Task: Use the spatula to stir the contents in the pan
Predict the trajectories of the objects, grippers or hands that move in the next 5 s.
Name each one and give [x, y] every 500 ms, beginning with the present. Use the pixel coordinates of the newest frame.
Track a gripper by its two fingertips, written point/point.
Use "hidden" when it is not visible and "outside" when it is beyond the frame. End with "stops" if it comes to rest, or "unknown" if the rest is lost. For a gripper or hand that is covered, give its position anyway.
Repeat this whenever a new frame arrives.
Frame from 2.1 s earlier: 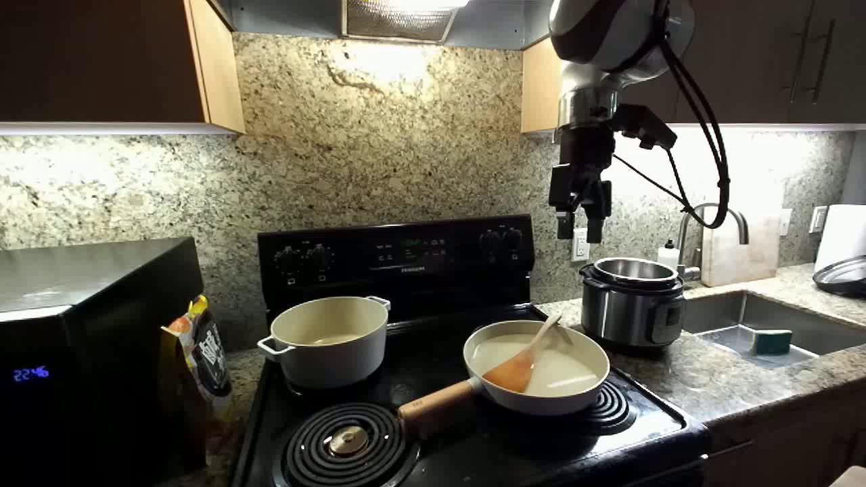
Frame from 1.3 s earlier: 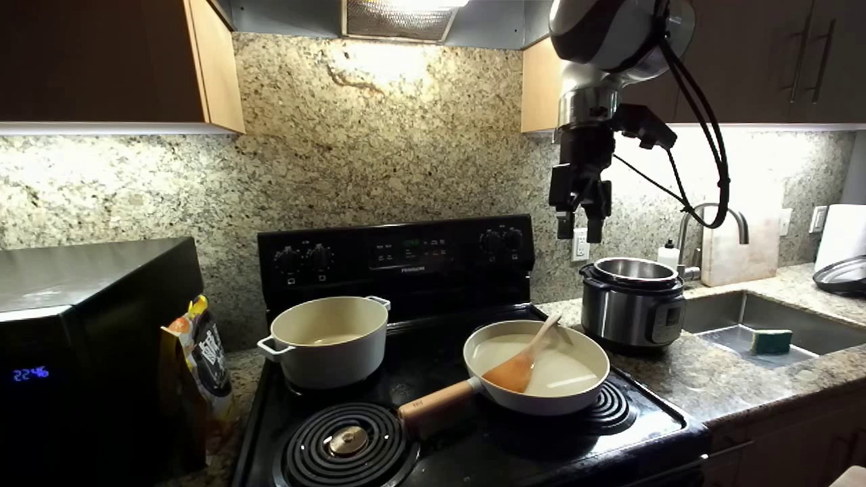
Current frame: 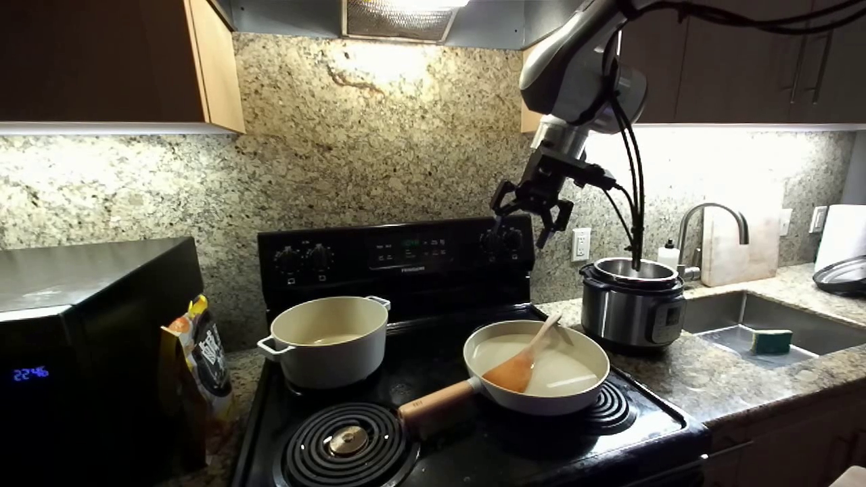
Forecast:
wooden spatula: [521, 360] [521, 360] [521, 360] [521, 360] [521, 360] [521, 360] [521, 360] [521, 360] [521, 358] [522, 353] [528, 338]
gripper: [538, 247]/[498, 236] [526, 241]/[488, 226] [545, 268]/[512, 251] [578, 300]/[544, 282] [583, 313]/[546, 300] [579, 307]/[542, 297] [575, 320]/[539, 311] [567, 322]/[542, 316] [560, 324]/[550, 321] [561, 313]/[552, 311] [569, 294]/[559, 291]

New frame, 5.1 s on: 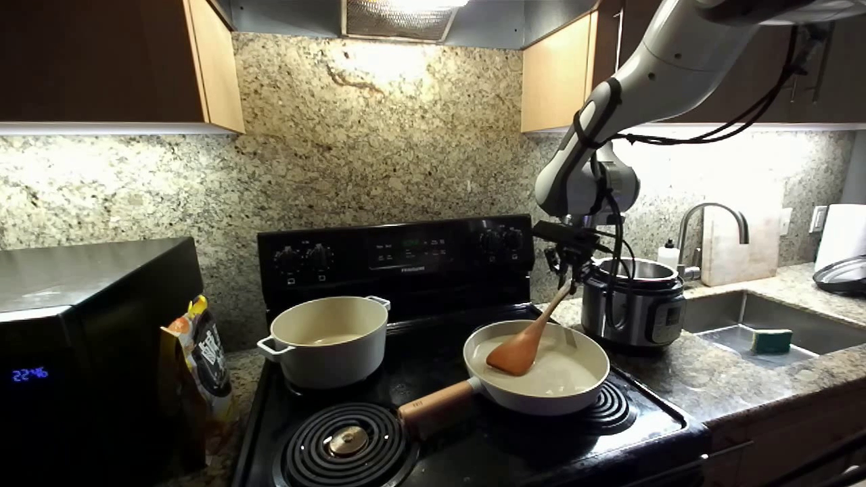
wooden spatula: [529, 335] [544, 325] [556, 320] [554, 329] [539, 337] [531, 327] [526, 318] [543, 319] [556, 321] [554, 338] [537, 354]
gripper: [571, 294]/[561, 290] [587, 286]/[579, 281] [608, 271]/[598, 267] [595, 271]/[585, 268] [575, 278]/[565, 275] [560, 269]/[550, 266] [566, 261]/[556, 258] [581, 260]/[571, 257] [590, 261]/[579, 258] [581, 278]/[570, 277] [557, 297]/[546, 296]

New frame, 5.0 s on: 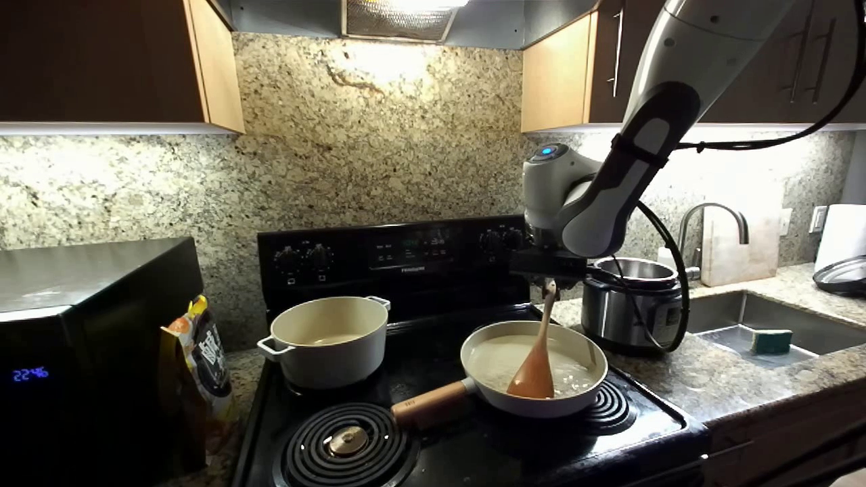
wooden spatula: [537, 354] [513, 344] [514, 329] [536, 321] [546, 319] [553, 319] [556, 320] [558, 321] [562, 323] [577, 329] [575, 336]
gripper: [557, 297]/[546, 296] [535, 283]/[524, 281] [538, 270]/[528, 268] [561, 265]/[551, 263] [577, 262]/[567, 260] [584, 264]/[574, 262] [590, 266]/[580, 264] [594, 267]/[584, 265] [597, 268]/[588, 266] [624, 274]/[613, 273] [602, 273]/[591, 272]

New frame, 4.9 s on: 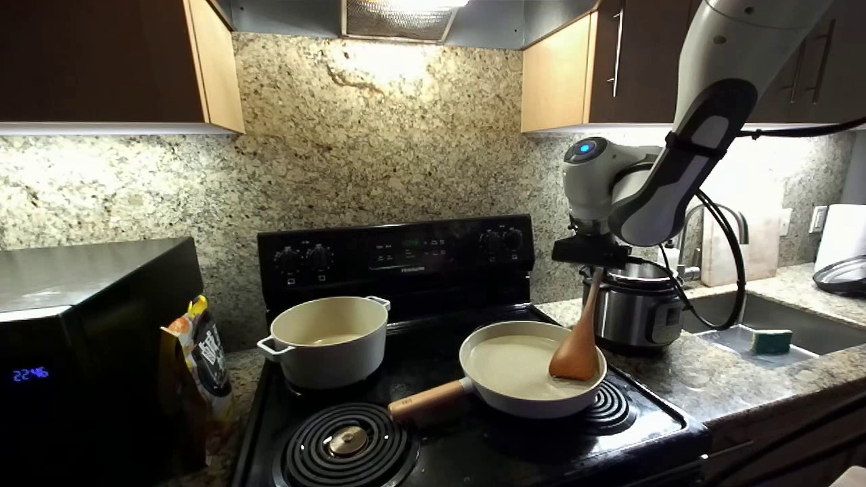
wooden spatula: [579, 337] [549, 332] [526, 337] [511, 334] [509, 330] [520, 330] [530, 330] [519, 337] [508, 344] [503, 343] [522, 334]
gripper: [605, 274]/[594, 273] [574, 268]/[563, 266] [544, 271]/[534, 269] [531, 266]/[521, 265] [524, 267]/[514, 266] [545, 261]/[536, 259] [557, 268]/[548, 266] [555, 287]/[545, 286] [537, 288]/[527, 286] [531, 282]/[521, 280] [552, 277]/[543, 275]

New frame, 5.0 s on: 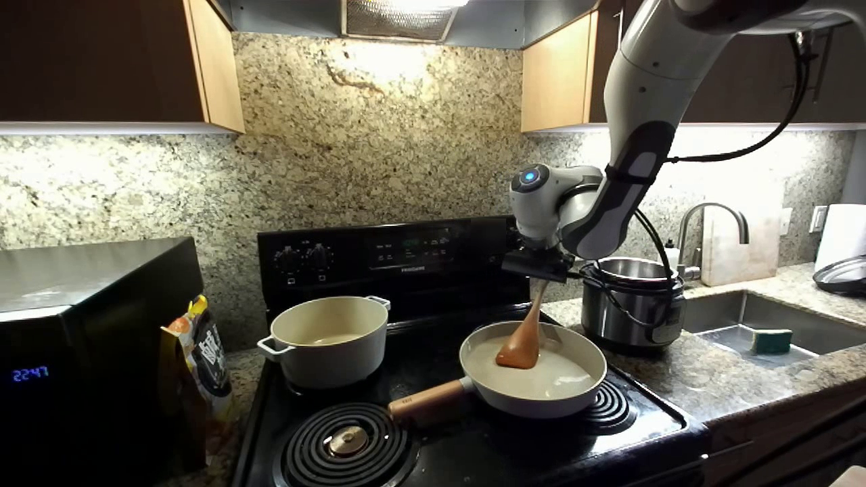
wooden spatula: [522, 334] [539, 338] [541, 361] [519, 361] [510, 348] [519, 346] [532, 348] [540, 349] [534, 344] [534, 342] [533, 356]
gripper: [552, 277]/[543, 275] [570, 281]/[560, 279] [572, 307]/[562, 305] [551, 309]/[541, 306] [538, 291]/[528, 289] [559, 284]/[549, 282] [575, 290]/[565, 288] [567, 299]/[558, 297] [547, 294]/[537, 292] [564, 285]/[554, 284] [566, 307]/[556, 306]

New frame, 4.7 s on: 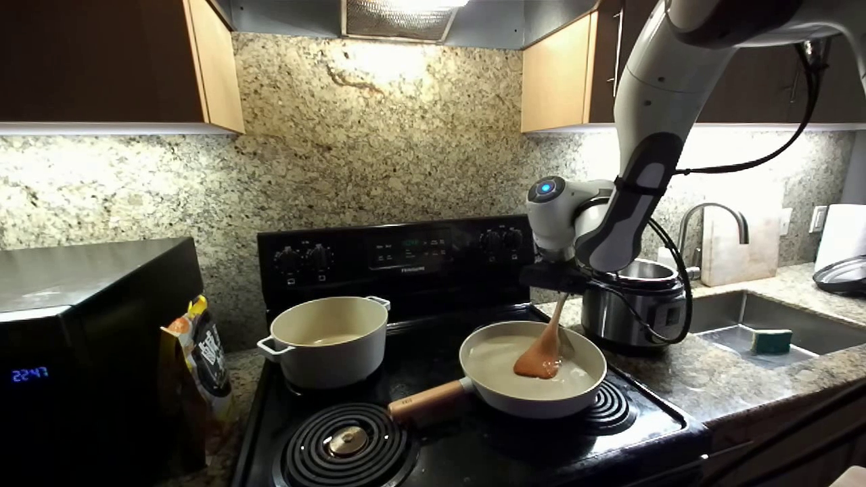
wooden spatula: [543, 346] [526, 363] [522, 350] [544, 343] [546, 348] [532, 354] [534, 346] [549, 352] [540, 362] [537, 345] [544, 333]
gripper: [571, 292]/[561, 290] [556, 313]/[546, 311] [549, 299]/[539, 297] [576, 291]/[567, 289] [576, 299]/[566, 297] [563, 310]/[554, 308] [561, 297]/[552, 295] [580, 300]/[570, 298] [563, 316]/[552, 315] [556, 298]/[546, 297] [564, 285]/[555, 283]

